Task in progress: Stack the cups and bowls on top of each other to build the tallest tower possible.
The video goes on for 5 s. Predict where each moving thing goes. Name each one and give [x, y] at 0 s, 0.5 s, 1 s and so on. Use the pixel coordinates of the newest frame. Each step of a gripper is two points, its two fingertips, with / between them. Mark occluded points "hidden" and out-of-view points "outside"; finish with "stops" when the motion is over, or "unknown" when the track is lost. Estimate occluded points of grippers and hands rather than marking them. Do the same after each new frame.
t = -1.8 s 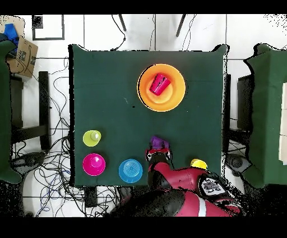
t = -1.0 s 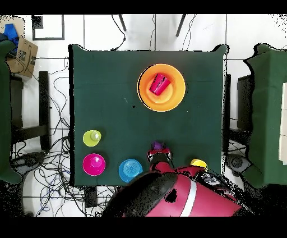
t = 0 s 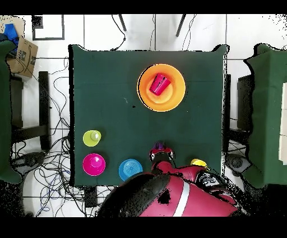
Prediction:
purple plastic cup: [160, 149] [161, 145] [167, 137] [165, 129] [161, 124] [156, 118] [152, 96] [148, 75] [148, 70] [152, 68] [157, 67]
gripper: [159, 143]/[162, 143] [165, 140]/[166, 140] [175, 133]/[175, 133] [176, 122]/[176, 122] [174, 118]/[174, 118] [170, 116]/[170, 116] [168, 87]/[168, 87] [164, 66]/[164, 66] [163, 63]/[163, 63] [166, 62]/[166, 62] [171, 60]/[171, 60]

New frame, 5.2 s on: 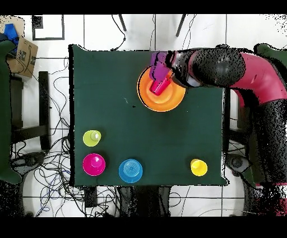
purple plastic cup: [159, 66] [161, 73] [153, 86] stops
reddish-pink plastic cup: [160, 84] [161, 85] [165, 93] stops
gripper: [174, 61]/[174, 61] [171, 62]/[177, 64] [170, 61]/[179, 65] [171, 61]/[181, 64] [172, 70]/[182, 73] [178, 84]/[188, 86] [168, 104]/[177, 104] [161, 120]/[170, 121] [159, 129]/[169, 129] [136, 128]/[146, 128] [121, 133]/[130, 134]

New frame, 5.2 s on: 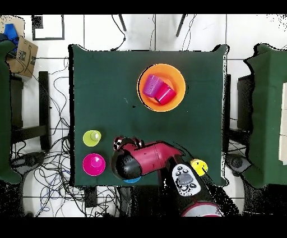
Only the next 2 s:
gripper: [124, 136]/[133, 137] [135, 141]/[143, 143] [136, 152]/[145, 154] [149, 164]/[158, 167] [153, 173]/[162, 175]

